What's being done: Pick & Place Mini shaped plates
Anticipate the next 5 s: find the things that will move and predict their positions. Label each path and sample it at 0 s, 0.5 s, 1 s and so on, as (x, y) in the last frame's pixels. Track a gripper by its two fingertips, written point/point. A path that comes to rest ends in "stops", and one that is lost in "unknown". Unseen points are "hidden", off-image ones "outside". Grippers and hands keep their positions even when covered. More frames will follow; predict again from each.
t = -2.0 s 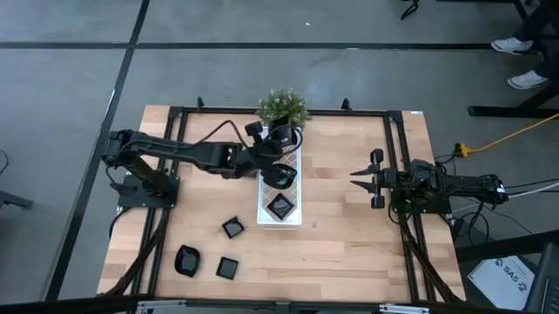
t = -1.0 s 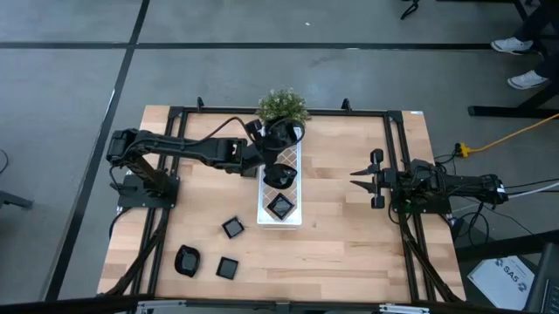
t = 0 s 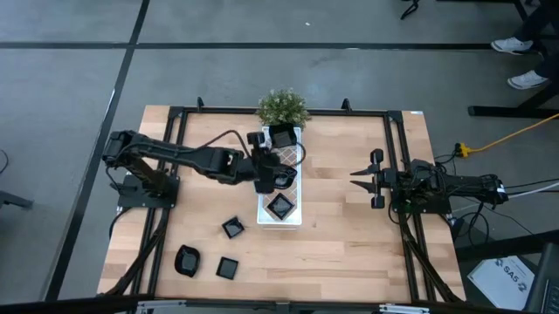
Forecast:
small black square plate: hidden hidden (250, 170) (250, 170) (250, 170) (250, 170) (250, 170) (250, 169) (249, 167) (247, 156) (245, 149)
robot's left gripper: (276, 153)/(277, 158) (269, 176)/(268, 181) (246, 180)/(246, 184) (237, 179)/(237, 183) (237, 175)/(238, 181) (247, 173)/(246, 182) (249, 174)/(249, 180) (249, 177)/(249, 177) (249, 173)/(249, 173) (248, 163)/(248, 163) (245, 154)/(245, 154)

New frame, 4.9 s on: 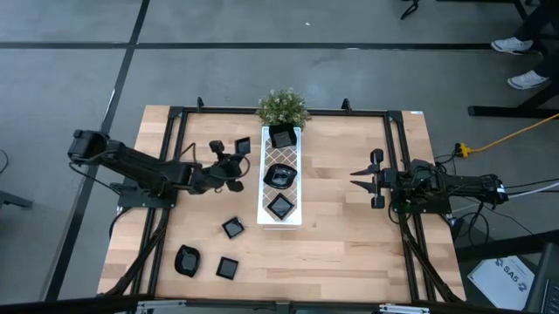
small black square plate: (243, 147) (253, 157) (263, 173) (271, 195) (278, 211) (282, 207) stops
robot's left gripper: (245, 154)/(245, 154) (253, 165)/(253, 165) (259, 180)/(259, 180) (268, 199)/(268, 199) (274, 218)/(274, 219) (277, 210)/(277, 211) (276, 209)/(276, 209) (277, 206)/(276, 209) (276, 207)/(275, 212) (263, 218)/(262, 224) (246, 246)/(245, 252)

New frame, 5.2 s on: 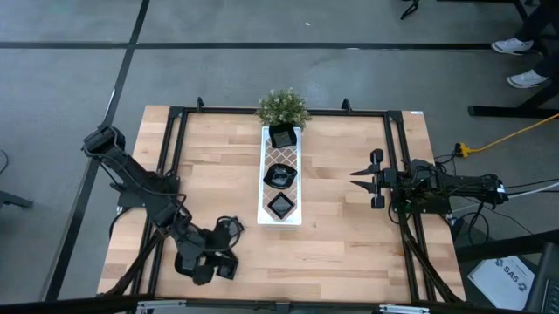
robot's left gripper: (237, 261)/(236, 266) (211, 277)/(212, 281) (204, 265)/(206, 267) (192, 272)/(196, 274) (195, 269)/(198, 271) (195, 266)/(200, 270) (197, 267)/(198, 268) (195, 266)/(195, 266) (208, 265)/(208, 265) (214, 252)/(214, 252) (218, 224)/(218, 224)

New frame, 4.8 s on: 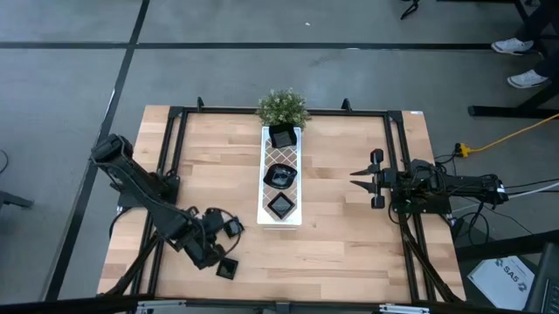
black rounded dish: hidden (224, 188) (238, 161) (257, 160) (274, 160) (279, 161) (279, 172) stops
robot's left gripper: (214, 237)/(214, 237) (226, 202)/(226, 202) (236, 175)/(236, 175) (249, 164)/(249, 164) (263, 166)/(263, 166) (270, 168)/(270, 168) (273, 182)/(273, 182) (268, 184)/(268, 184) (268, 182)/(268, 183) (269, 179)/(268, 185) (266, 198)/(265, 204)

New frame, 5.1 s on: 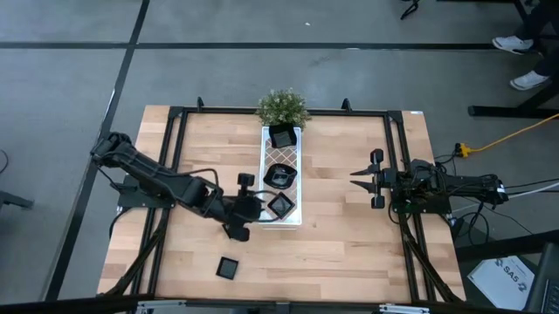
small black square plate: (233, 228) (233, 228) (233, 228) hidden hidden hidden hidden hidden (236, 227) (241, 224) (248, 209)
robot's left gripper: (265, 202)/(264, 208) (247, 236)/(246, 242) (234, 246)/(236, 251) (235, 228)/(237, 232) (237, 234)/(239, 238) (235, 232)/(237, 236) (234, 231)/(236, 235) (237, 232)/(238, 234) (238, 232)/(238, 232) (244, 231)/(244, 231) (249, 217)/(249, 217)

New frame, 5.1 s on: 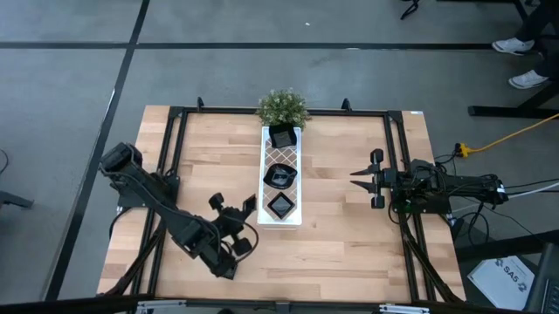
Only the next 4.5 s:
small black square plate: (249, 205) (260, 205) (272, 204) (283, 204) stops
robot's left gripper: (250, 212)/(250, 212) (259, 198)/(259, 198) (272, 211)/(272, 211) (277, 210)/(277, 210) (274, 209)/(274, 209) (275, 208)/(274, 210) (278, 215)/(276, 218) (269, 243)/(267, 248) (247, 279)/(245, 284) (232, 288)/(231, 292)

